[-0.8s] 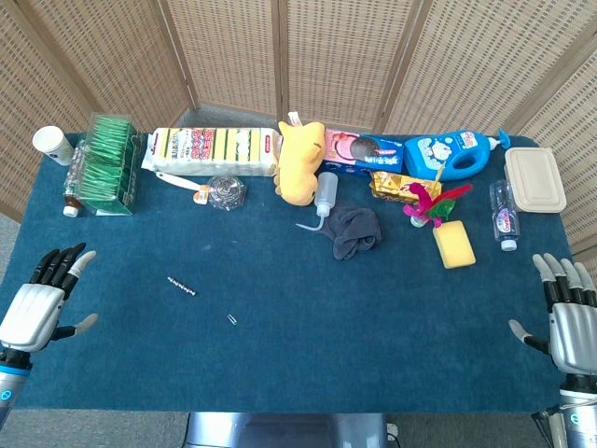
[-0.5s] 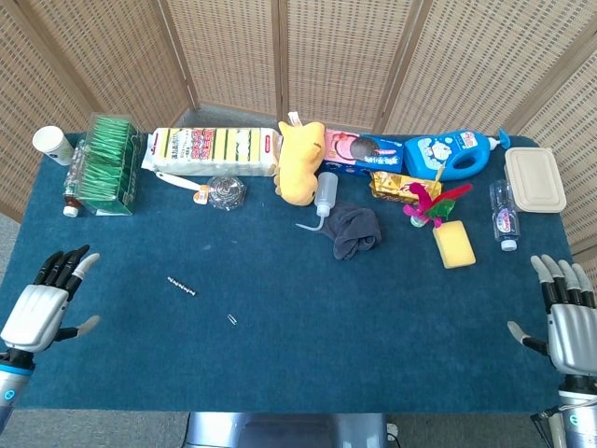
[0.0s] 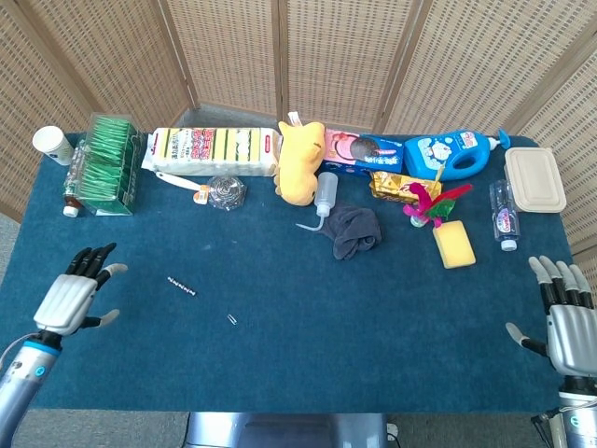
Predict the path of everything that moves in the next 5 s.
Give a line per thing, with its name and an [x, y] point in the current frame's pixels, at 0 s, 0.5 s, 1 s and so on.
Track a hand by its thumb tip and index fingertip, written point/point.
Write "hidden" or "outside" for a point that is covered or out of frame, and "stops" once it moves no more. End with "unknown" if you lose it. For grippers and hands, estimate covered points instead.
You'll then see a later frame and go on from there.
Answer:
left hand: [118, 312]/[126, 268] [141, 293]/[148, 268] [153, 290]/[160, 272] [163, 288]/[170, 273] [169, 286]/[175, 273] [171, 285]/[177, 273] [172, 285]/[177, 274] [172, 284]/[177, 275] [171, 283]/[176, 276] [171, 282]/[175, 275] [174, 279]/[178, 273]

